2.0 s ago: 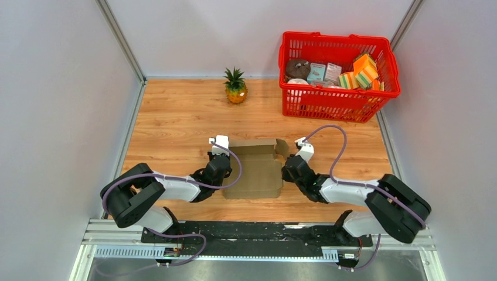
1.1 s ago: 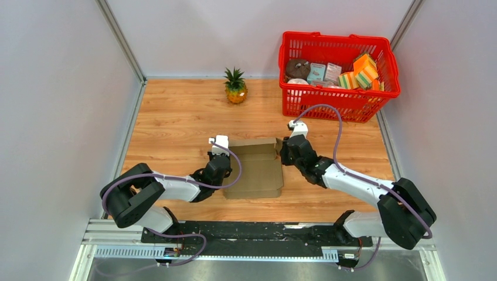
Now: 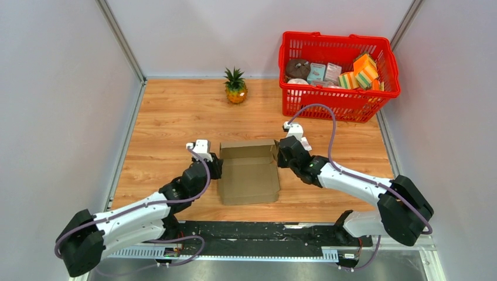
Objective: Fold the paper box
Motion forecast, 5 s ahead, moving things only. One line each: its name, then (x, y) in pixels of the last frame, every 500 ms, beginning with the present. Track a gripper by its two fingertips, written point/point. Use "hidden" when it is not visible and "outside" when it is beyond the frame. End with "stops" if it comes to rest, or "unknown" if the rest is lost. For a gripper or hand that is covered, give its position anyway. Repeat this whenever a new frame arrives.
brown cardboard box: (249, 172) (241, 168) (232, 156) (227, 153) (226, 152) (226, 151) (225, 151) (224, 151) stops
robot's left gripper: (218, 159)/(222, 159) (249, 173)/(249, 173) (259, 170)/(259, 170) (259, 169)/(259, 169) (255, 169)/(255, 169) (257, 166)/(257, 166) (246, 173)/(246, 173) (246, 174)/(246, 174) (246, 173)/(246, 173) (238, 169)/(238, 169) (210, 119)/(214, 119)
robot's right gripper: (279, 155)/(279, 155) (269, 151)/(269, 151) (267, 151)/(268, 151) (259, 151)/(261, 152) (257, 158)/(270, 157) (269, 158)/(283, 154) (259, 156)/(271, 151) (250, 155)/(260, 149) (248, 148)/(256, 144) (245, 150)/(254, 145) (245, 151)/(254, 145)

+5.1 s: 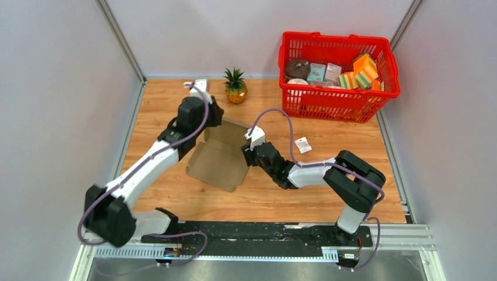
brown cardboard box: (221, 153) (221, 154) (221, 154) (220, 159) (222, 161) (222, 161) (219, 161) (212, 161) (212, 158) (212, 156) (221, 151)
robot's left gripper: (220, 111)/(223, 111) (243, 107)/(243, 107) (243, 121)/(243, 121) (237, 132)/(237, 132) (238, 130)/(238, 130) (238, 130)/(238, 130) (238, 129)/(238, 129) (238, 130)/(238, 130) (206, 113)/(212, 114) (214, 173)/(214, 173) (234, 170)/(234, 170)
robot's right gripper: (244, 151)/(254, 145) (244, 151)/(253, 145) (244, 152)/(253, 146) (242, 153)/(253, 146) (254, 153)/(264, 148) (262, 149)/(273, 143) (251, 152)/(258, 146) (242, 150)/(250, 144) (248, 158)/(261, 152) (235, 151)/(248, 148) (262, 142)/(276, 140)

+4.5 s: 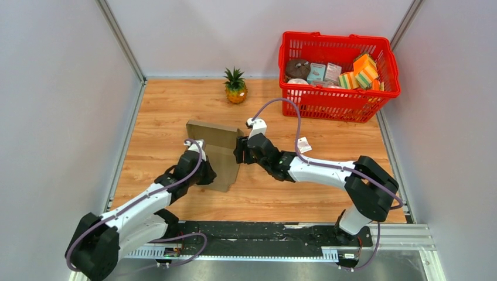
brown cardboard box: (212, 156) (222, 151) (224, 151) (223, 152) (222, 153) (221, 153) (221, 154) (221, 153) (221, 153) (223, 151) (227, 151)
robot's left gripper: (215, 174)/(215, 174) (234, 170)/(234, 170) (241, 158)/(241, 158) (248, 166)/(248, 166) (250, 165)/(250, 165) (229, 155)/(236, 155) (185, 149)/(191, 147) (187, 140)/(192, 140) (192, 134)/(192, 134) (191, 135)/(195, 135) (197, 134)/(197, 134)
robot's right gripper: (236, 151)/(248, 148) (264, 140)/(277, 138) (263, 135)/(274, 131) (252, 140)/(260, 135) (244, 136)/(251, 130) (243, 136)/(252, 130) (247, 132)/(257, 126) (248, 131)/(257, 125) (249, 132)/(258, 127) stops

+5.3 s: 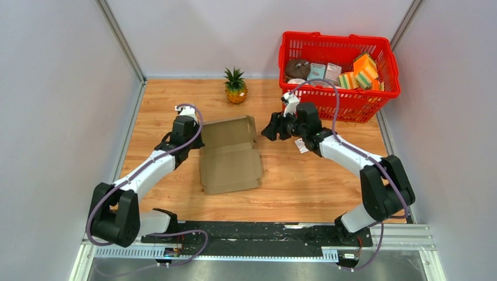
brown cardboard box: (230, 154) (231, 163) (232, 169) (231, 166) (232, 163) (234, 160) (234, 158) (234, 155) (236, 153) (237, 153) (235, 165)
robot's left gripper: (199, 138)/(199, 138) (203, 145)/(203, 145) (204, 148)/(204, 148) (201, 146)/(201, 146) (202, 143)/(202, 143) (202, 148)/(202, 148) stops
robot's right gripper: (262, 132)/(272, 129) (261, 148)/(269, 143) (252, 150)/(258, 145) (248, 145)/(255, 140) (251, 141)/(257, 138) (249, 138)/(254, 135) (243, 134)/(247, 130) (242, 130)/(244, 129) (237, 127)/(242, 123) (234, 126)/(241, 121) (242, 140)/(254, 128)

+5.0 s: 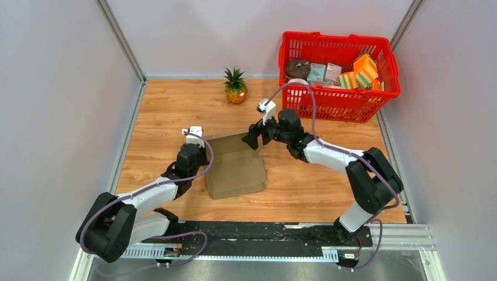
robot's right gripper: (243, 138)/(256, 126) (257, 138)/(265, 131) (269, 134)/(281, 127) (259, 152)/(266, 145) (253, 145)/(256, 142) (252, 140)/(255, 137) (249, 138)/(249, 138) (254, 140)/(254, 140) (249, 145)/(262, 140) (253, 152)/(268, 145) (251, 143)/(255, 141)

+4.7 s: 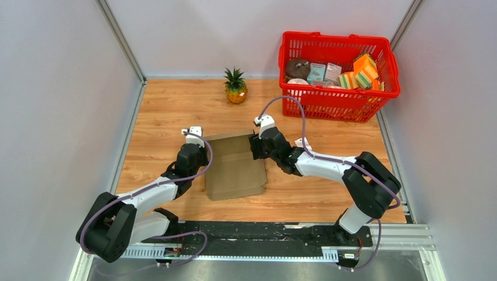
robot's left gripper: (206, 149)/(206, 149) (206, 149)/(206, 149) (204, 149)/(204, 149) (193, 153)/(205, 151) (226, 172)/(233, 175) (246, 189)/(254, 204) (248, 185)/(254, 201) (246, 185)/(246, 186) (247, 176)/(247, 176) (253, 155)/(253, 155) (222, 142)/(232, 142)
robot's right gripper: (251, 148)/(263, 143) (254, 139)/(255, 139) (247, 149)/(263, 144) (252, 171)/(271, 167) (260, 188)/(268, 187) (263, 188)/(263, 188) (265, 186)/(265, 186) (263, 186)/(263, 186) (276, 151)/(292, 152) (279, 165)/(295, 166) (265, 165)/(278, 165)

